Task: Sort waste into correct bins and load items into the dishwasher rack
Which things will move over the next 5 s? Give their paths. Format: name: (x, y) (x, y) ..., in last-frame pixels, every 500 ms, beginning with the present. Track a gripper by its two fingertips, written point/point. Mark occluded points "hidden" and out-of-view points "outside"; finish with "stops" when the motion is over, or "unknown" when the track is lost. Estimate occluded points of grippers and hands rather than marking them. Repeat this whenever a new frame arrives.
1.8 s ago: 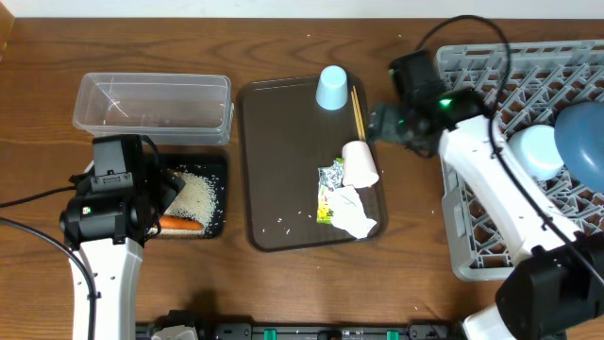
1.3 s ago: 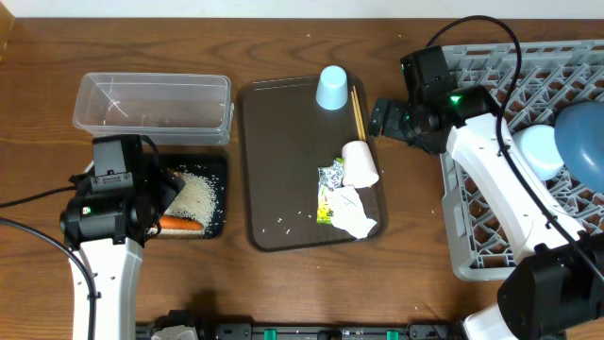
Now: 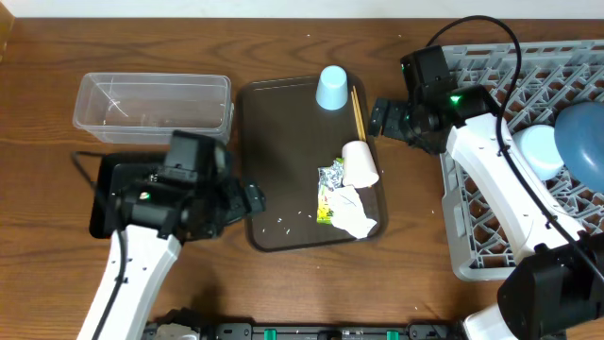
robot's left gripper: (222, 213)/(266, 196) (275, 211)/(319, 209) (324, 215)/(366, 220) (325, 222)/(367, 220) (327, 221)/(365, 220) (329, 220)/(363, 219) (331, 216)/(358, 215) (332, 214)/(355, 213) (335, 215)/(349, 214) (338, 216)/(342, 215) (344, 211)/(345, 211)

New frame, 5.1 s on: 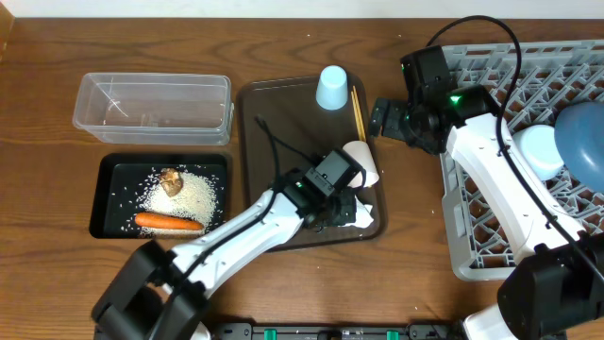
crumpled white napkin: (350, 209) (299, 175) (228, 108) hidden (172, 120) hidden (172, 120) stops
robot's left gripper: (344, 210)/(345, 210) (287, 174)/(288, 174) (211, 116)/(212, 116) (161, 99)/(162, 98) (153, 115)/(168, 87) (159, 114)/(189, 80) (230, 156)/(273, 141) (290, 177)/(331, 165) (298, 172)/(339, 162) (300, 171)/(336, 162) (305, 176)/(339, 168)

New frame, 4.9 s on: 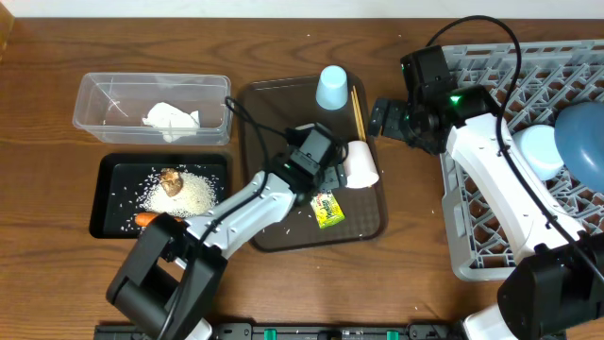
yellow-green foil wrapper: (323, 194) (323, 194) (323, 195) (323, 195) (320, 195) (281, 157) (225, 113) (177, 110) (153, 106) stops
robot's left gripper: (305, 176)/(339, 168) (301, 172)/(335, 165) (305, 177)/(338, 171) (313, 176)/(330, 173) (320, 173)/(321, 173) (286, 132)/(287, 131) (180, 77)/(181, 76) (136, 90)/(142, 79) (118, 83)/(148, 47) (122, 173)/(165, 140) (129, 204)/(174, 173)

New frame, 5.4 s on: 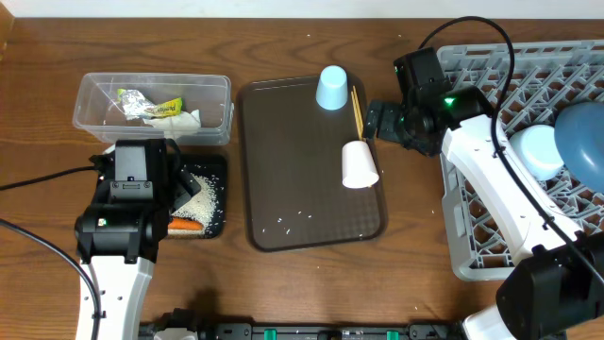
light blue cup: (332, 88) (332, 88) (332, 88) (332, 88) (332, 88) (332, 88) (332, 88) (332, 88) (340, 79) (354, 64) (406, 57)
robot's right gripper: (368, 126)/(413, 138) (342, 107)/(383, 119) (308, 79)/(351, 73) (310, 61)/(353, 50) (312, 82)/(352, 71) (318, 86)/(354, 77) (322, 84)/(350, 78) (323, 83)/(346, 80) (324, 83)/(345, 81) (328, 63)/(351, 61) (416, 38)/(442, 42)

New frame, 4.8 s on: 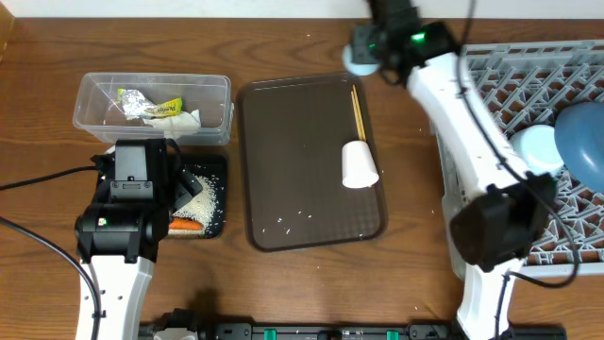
light blue cup: (362, 55) (472, 61) (499, 74) (498, 79) (495, 86) (489, 97) stops
robot's right gripper: (367, 42)/(392, 43) (475, 46)/(501, 54) (497, 59)/(522, 68) (502, 62)/(527, 71) (491, 59)/(524, 70) (486, 63)/(520, 74) (400, 60)/(436, 61) (322, 129)/(362, 118) (321, 148)/(361, 140) (328, 158)/(365, 151) (327, 163)/(363, 154)

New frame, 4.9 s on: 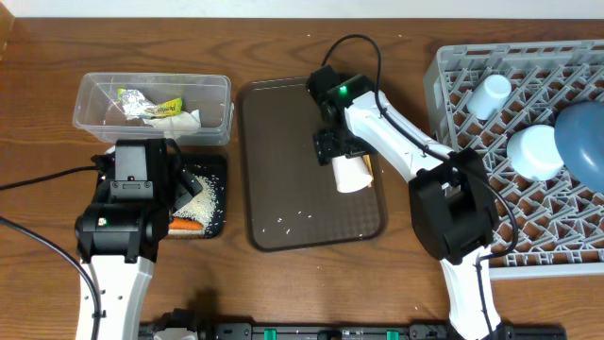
pale pink cup: (350, 170) (351, 170) (351, 170) (350, 170) (350, 169) (368, 146) (445, 118) (507, 98) (498, 110) (482, 122) (479, 139)
robot's right gripper: (329, 160)/(363, 152) (329, 168)/(365, 158) (330, 170)/(364, 160) (335, 168)/(358, 161) (336, 167)/(358, 160) (358, 136)/(382, 132) (437, 92)/(465, 97) (499, 81)/(527, 89) (490, 95)/(516, 102) (471, 109)/(496, 114) (462, 121)/(497, 127)

